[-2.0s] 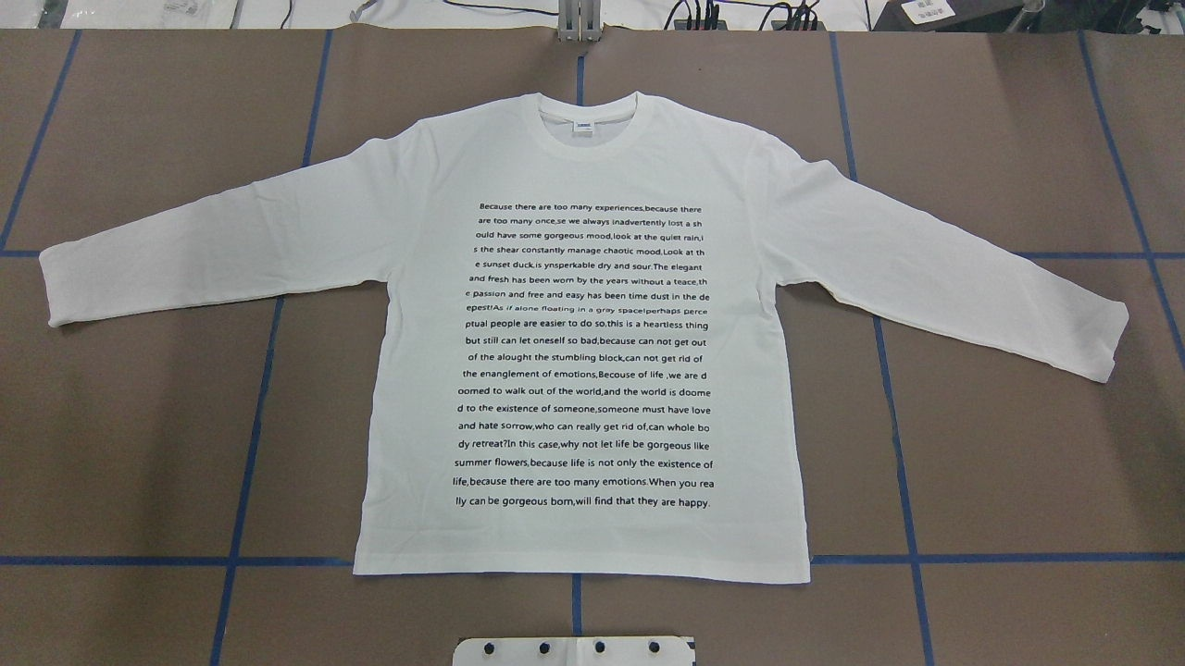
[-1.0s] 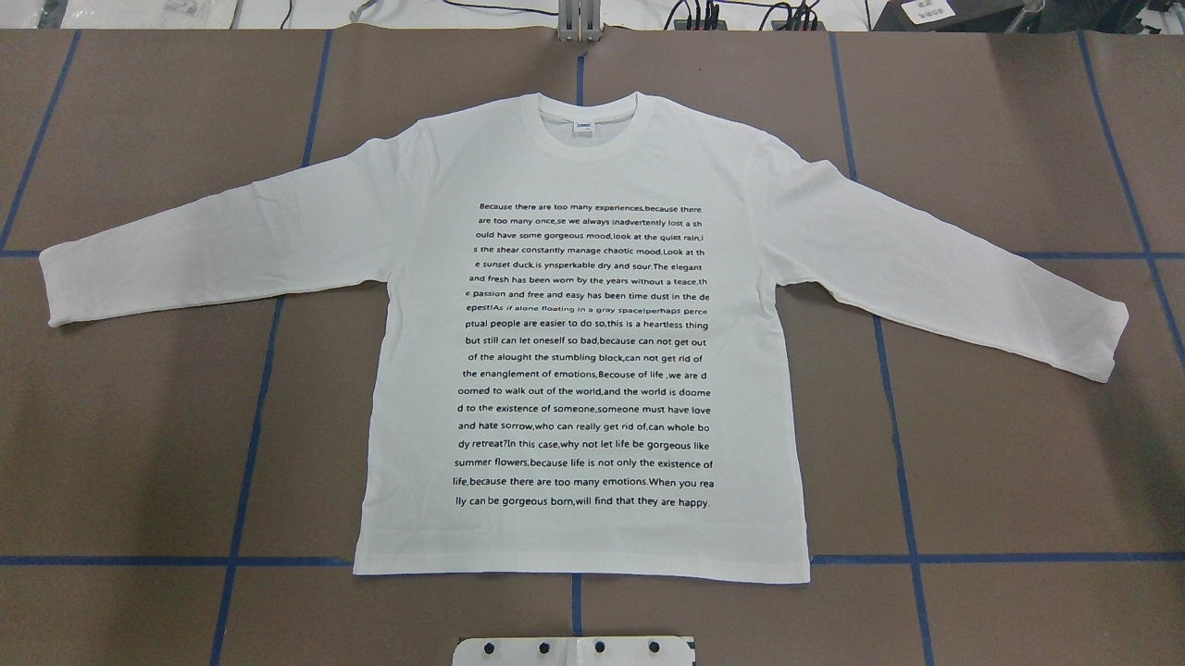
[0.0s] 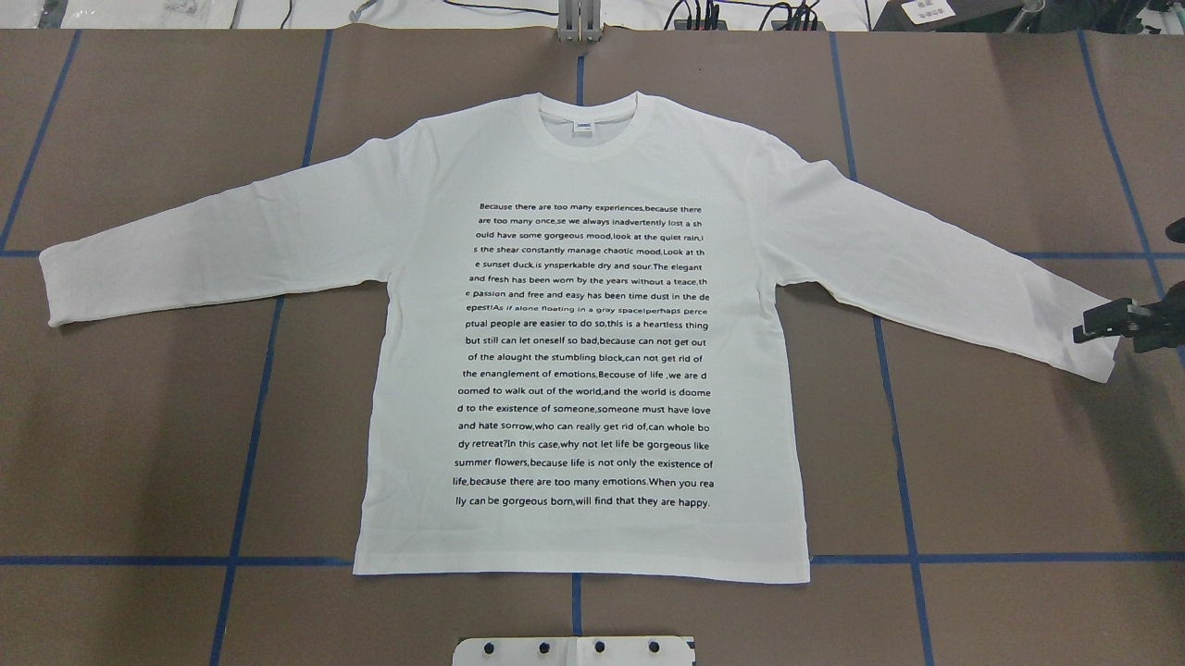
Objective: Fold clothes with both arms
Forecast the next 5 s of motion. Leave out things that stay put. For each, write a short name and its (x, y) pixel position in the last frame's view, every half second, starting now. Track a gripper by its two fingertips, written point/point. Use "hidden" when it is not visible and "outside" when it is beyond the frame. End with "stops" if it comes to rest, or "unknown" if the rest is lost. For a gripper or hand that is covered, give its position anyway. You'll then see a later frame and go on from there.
white long-sleeve printed shirt: (580, 327) (580, 327) (580, 327) (575, 327) (562, 326) (547, 327) (535, 329) (528, 332) stops
robot's right gripper: (1077, 336)/(1136, 345) (1082, 346)/(1109, 352) (1098, 355)/(1100, 355) (1051, 316)/(1052, 317) (917, 230)/(918, 231) (771, 154)/(772, 155) (585, 134)/(586, 136) (447, 164)/(448, 165) (413, 181)/(426, 191) (369, 154)/(432, 205) (470, 178)/(533, 232)

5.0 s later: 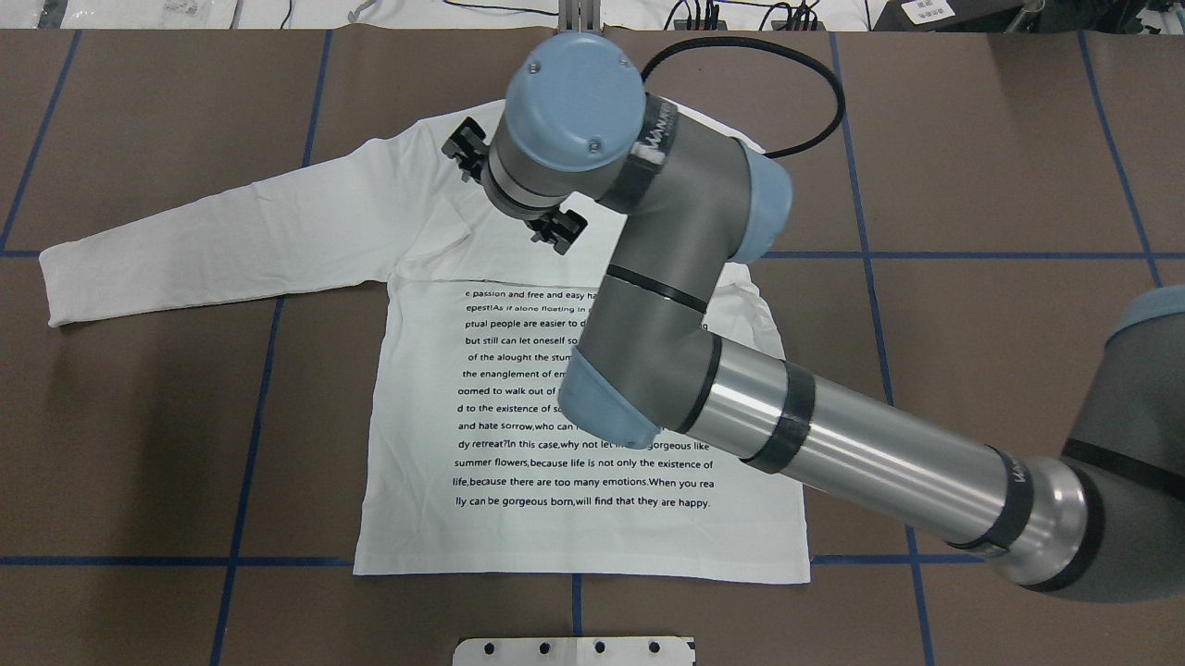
white long-sleeve printed shirt: (526, 333) (526, 333) (526, 333) (526, 333) (526, 333) (528, 333) (544, 337) (560, 340) (574, 342) (580, 345) (583, 348)
robot's left gripper: outside outside/(52, 261) (45, 296)/(89, 292) (55, 314)/(91, 310) (45, 322)/(81, 319) (73, 316)/(75, 316) (171, 253)/(172, 253) (389, 199)/(390, 198) (563, 177)/(564, 176) (681, 225)/(682, 224) (713, 264)/(714, 263)
robot's right gripper: (475, 179)/(537, 233) (553, 196)/(614, 248) (564, 201)/(625, 251) (569, 205)/(630, 255) (570, 206)/(631, 256) (572, 209)/(633, 259) (603, 205)/(664, 255) (705, 196)/(766, 242) (766, 213)/(829, 255) (835, 227)/(904, 260) (853, 227)/(923, 260)

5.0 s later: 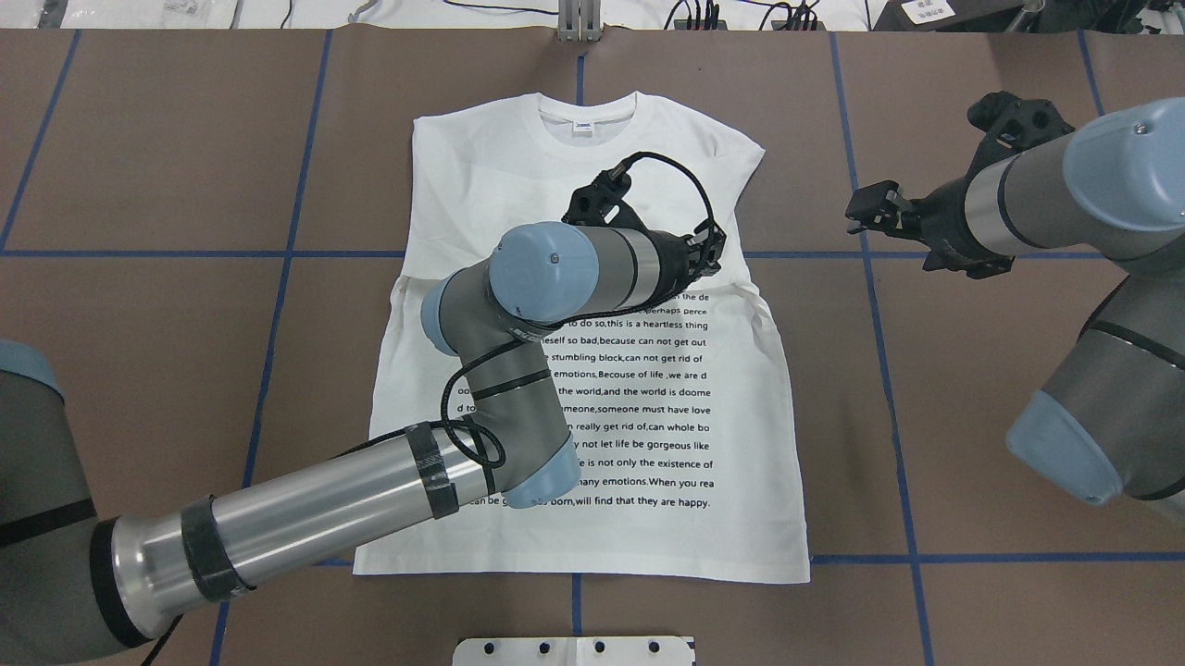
robot's left gripper: (714, 265)/(715, 264) (731, 280)/(733, 278) (685, 298)/(729, 265) (620, 297)/(667, 257) (523, 286)/(570, 244) (480, 297)/(531, 258) stops
robot's right gripper: (853, 227)/(923, 260) (853, 227)/(922, 261) (820, 247)/(889, 279) (720, 326)/(788, 360) (694, 443)/(765, 483) (755, 534)/(822, 573) (775, 558)/(835, 597) (776, 566)/(835, 605) (771, 571)/(827, 608) (773, 565)/(822, 597) (779, 562)/(821, 591)

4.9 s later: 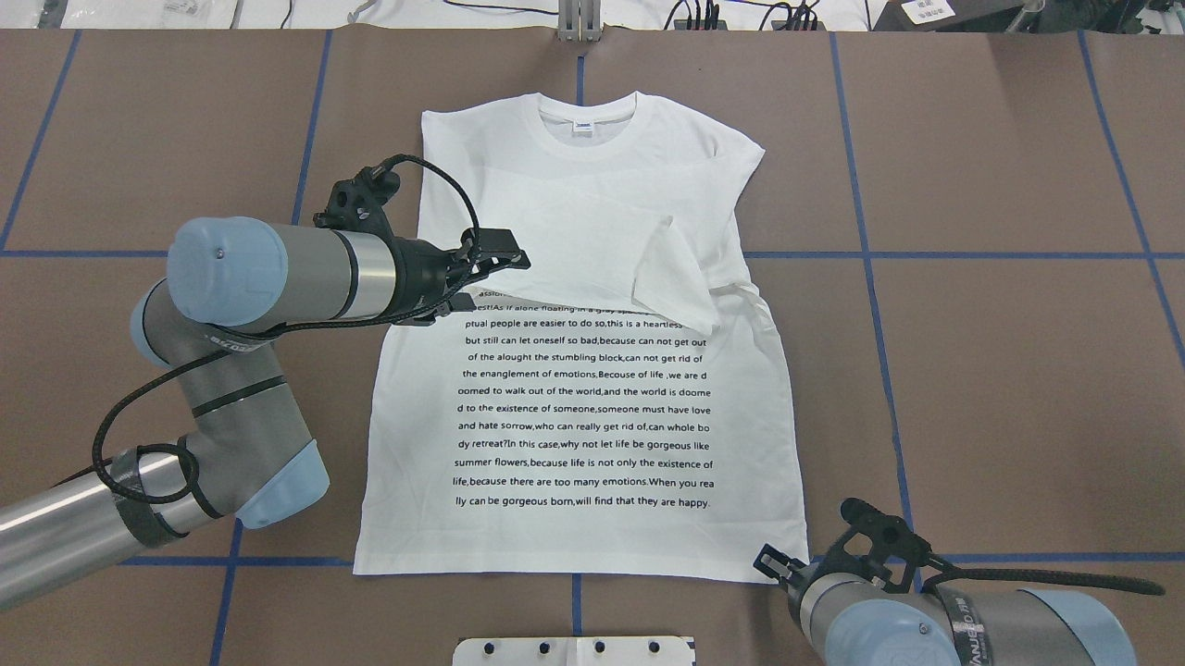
white long-sleeve printed shirt: (583, 348) (583, 348) (583, 348) (583, 348) (583, 348) (583, 348) (583, 348) (583, 348) (583, 366) (585, 396) (583, 368)
robot's left gripper: (476, 300)/(527, 262) (476, 300)/(527, 262) (470, 314)/(521, 275) (411, 451)/(473, 416) (329, 551)/(394, 512) (334, 581)/(391, 545) (359, 572)/(376, 561) (374, 565)/(375, 565) (383, 602)/(383, 601) (384, 637)/(385, 636) (414, 499)/(415, 499)
robot's right gripper: (778, 562)/(822, 591) (789, 569)/(808, 582) (796, 566)/(797, 567) (795, 557)/(796, 558) (796, 557)/(797, 558) (797, 557)/(798, 558) (798, 557)/(798, 557) (795, 557)/(796, 558) (800, 583)/(800, 584) (825, 612)/(826, 613) (802, 512)/(803, 513)

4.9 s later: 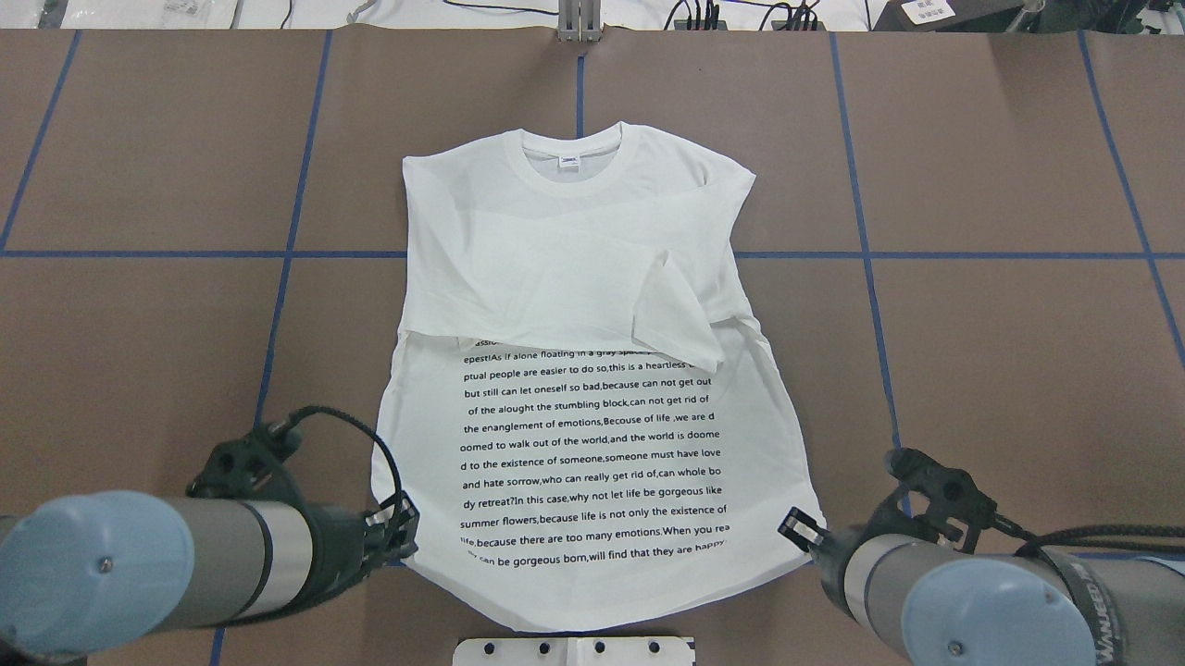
white long-sleeve printed shirt: (583, 383) (582, 325) (586, 282) (582, 262) (573, 254) (565, 247) stops
robot's left gripper: (408, 551)/(408, 551) (428, 373)/(428, 373) (394, 248)/(395, 248) (386, 200)/(386, 200) (401, 193)/(401, 193) (384, 149)/(384, 149) (381, 141)/(382, 141) (384, 140)/(388, 138) (373, 143)/(394, 132) (368, 148)/(388, 137) (361, 153)/(381, 143)
robot's right gripper: (815, 546)/(816, 547) (779, 395)/(780, 396) (811, 251)/(812, 252) (790, 172)/(791, 173) (764, 162)/(765, 162) (755, 194)/(755, 194) (753, 195)/(754, 195) (751, 185)/(754, 186) (752, 159)/(772, 171) (752, 242)/(784, 266) (725, 318)/(761, 350)

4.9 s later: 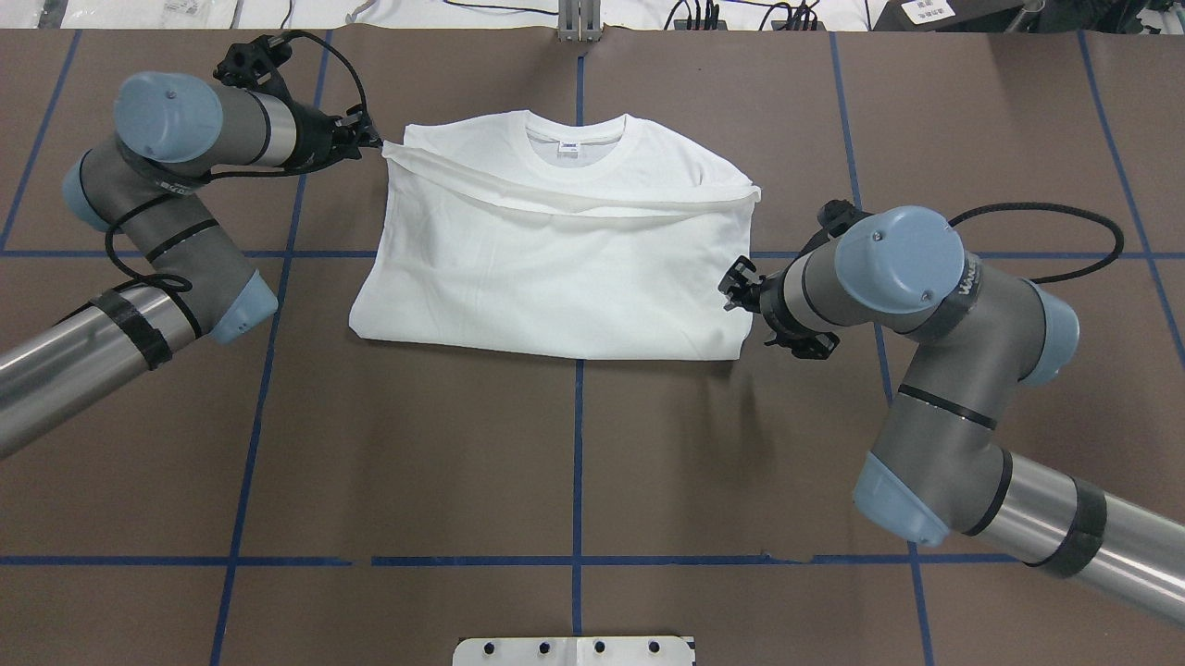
white long-sleeve printed shirt: (561, 239) (561, 239) (561, 239) (561, 240) (580, 284) (639, 404) (663, 472) stops
robot's left gripper: (361, 153)/(381, 142) (359, 154)/(379, 144) (354, 158)/(374, 147) (353, 158)/(373, 148) (366, 152)/(385, 142) (390, 196)/(409, 182) (407, 309)/(436, 286) (407, 391)/(454, 347) (416, 440)/(467, 394) (420, 456)/(468, 416) (419, 453)/(461, 418)
robot's right gripper: (731, 305)/(768, 336) (716, 334)/(751, 366) (721, 340)/(745, 362) (731, 348)/(732, 349) (719, 416)/(720, 417) (739, 616)/(740, 617) outside (711, 557)/(790, 608) (699, 434)/(771, 492) (689, 410)/(756, 467) (689, 411)/(756, 466)

